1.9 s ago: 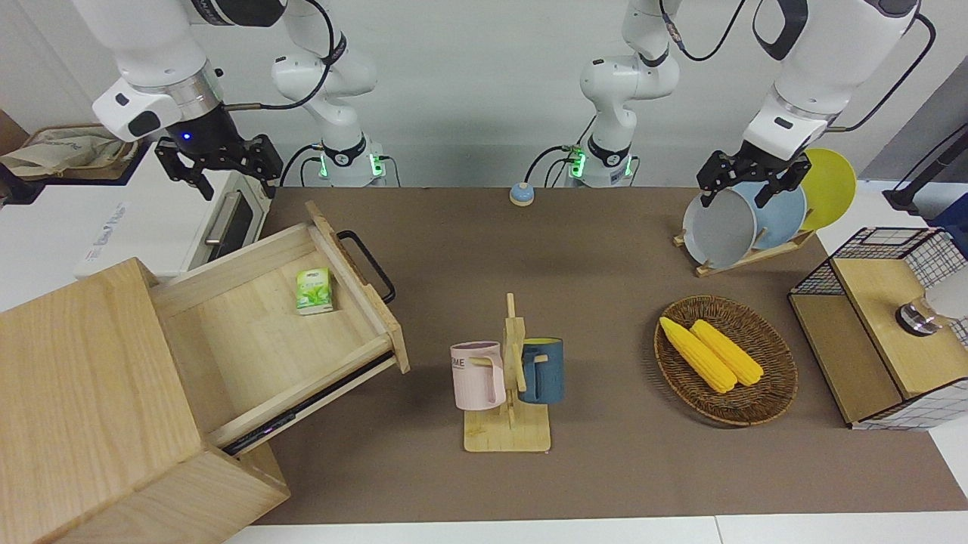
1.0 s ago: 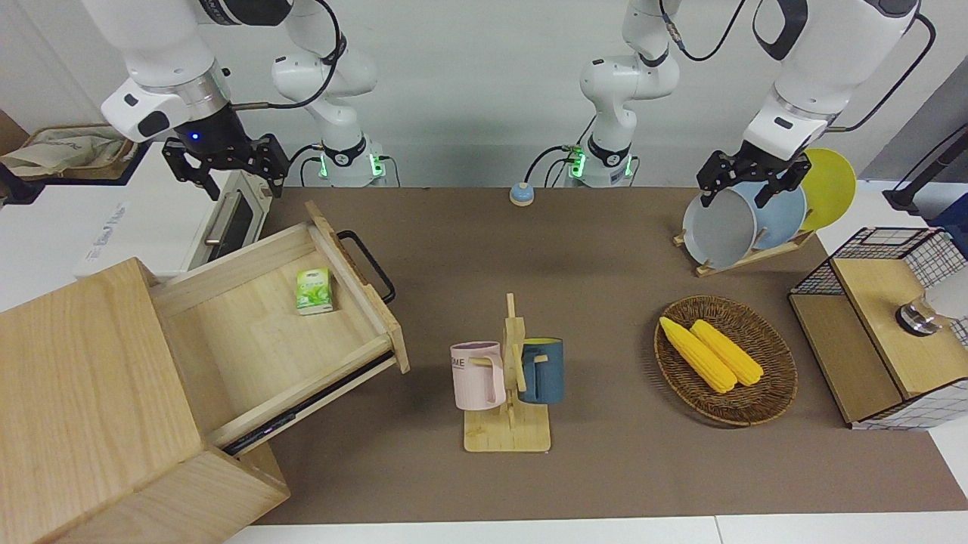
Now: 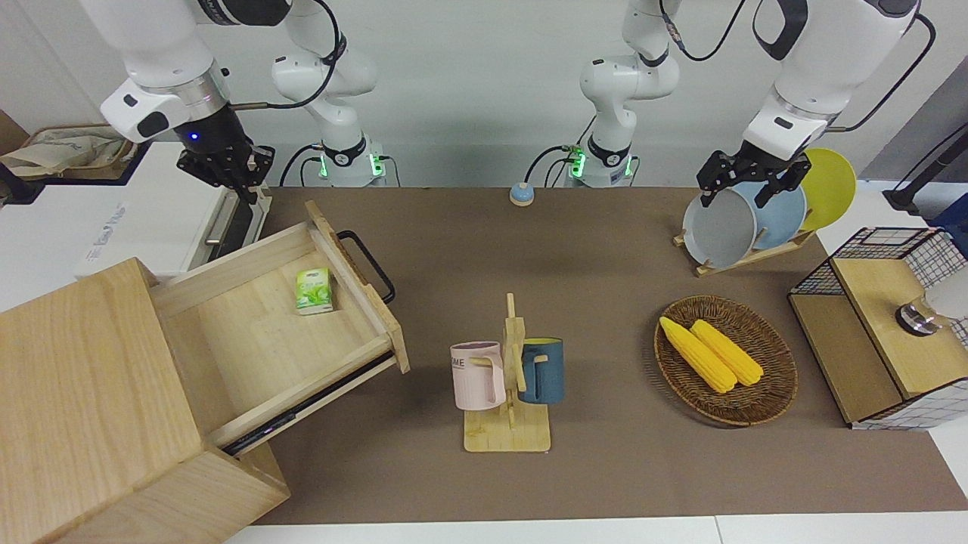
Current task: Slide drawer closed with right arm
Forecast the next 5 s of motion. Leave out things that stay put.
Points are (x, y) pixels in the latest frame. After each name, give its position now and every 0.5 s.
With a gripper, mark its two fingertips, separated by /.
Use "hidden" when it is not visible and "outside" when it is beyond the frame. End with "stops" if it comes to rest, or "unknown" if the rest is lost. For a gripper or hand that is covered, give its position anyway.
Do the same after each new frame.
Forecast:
small green box: (313, 290) (313, 290) (313, 290) (313, 290) (313, 290) (313, 290) (313, 290) (313, 290) (309, 292) (302, 296) (295, 300)
left gripper: (248, 201)/(254, 201) (259, 189)/(264, 189) (286, 180)/(290, 180) (354, 173)/(358, 173) (400, 185)/(405, 185) (408, 214)/(412, 213) (411, 230)/(416, 228) (408, 254)/(413, 253) (399, 278)/(405, 276) (386, 289)/(392, 287) (374, 299)/(380, 298)

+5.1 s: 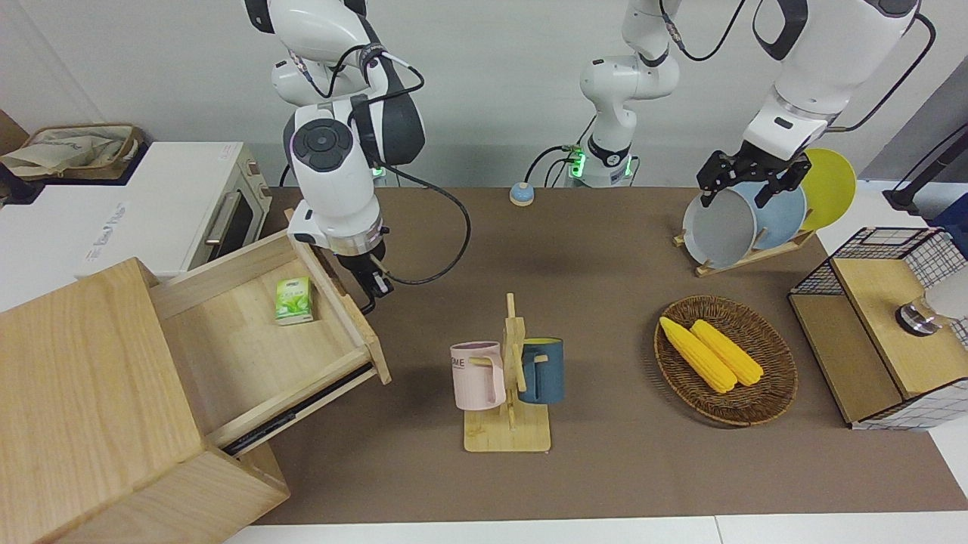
wooden drawer with black handle: (254, 337) (234, 347) (213, 358) (172, 379) (153, 389) (140, 395) (127, 402) stops
small green box: (293, 301) (272, 311) (250, 322) (204, 344) hidden hidden hidden hidden hidden hidden hidden
left gripper: (371, 302)/(377, 301) (350, 310)/(356, 308) (327, 319)/(333, 318) (282, 325)/(288, 324) (261, 329)/(267, 327) (246, 332)/(252, 331) (231, 335)/(237, 334) (245, 336)/(251, 335) (274, 324)/(280, 323) (288, 271)/(294, 270) (281, 207)/(290, 206)

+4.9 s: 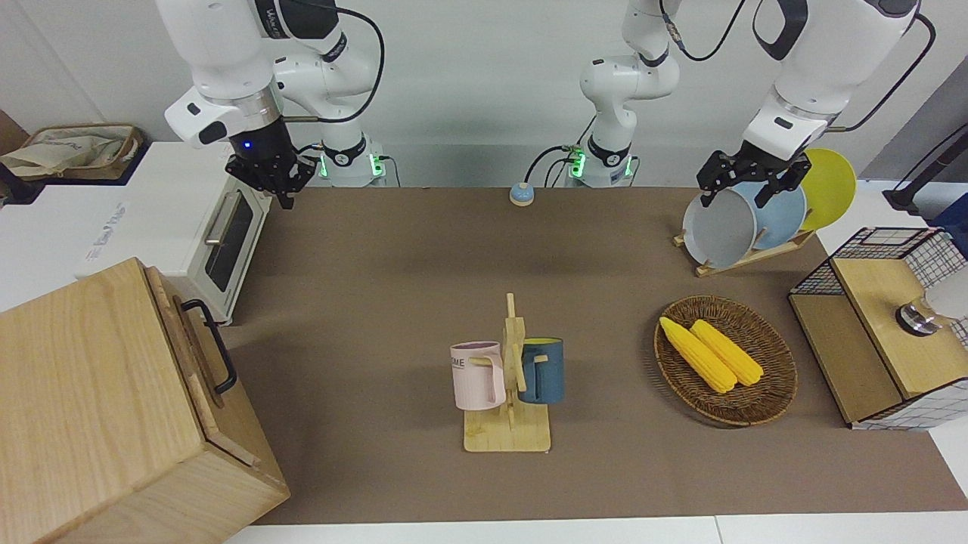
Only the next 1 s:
left gripper: (284, 209)/(290, 207) (262, 198)/(288, 196) (237, 199)/(301, 196)

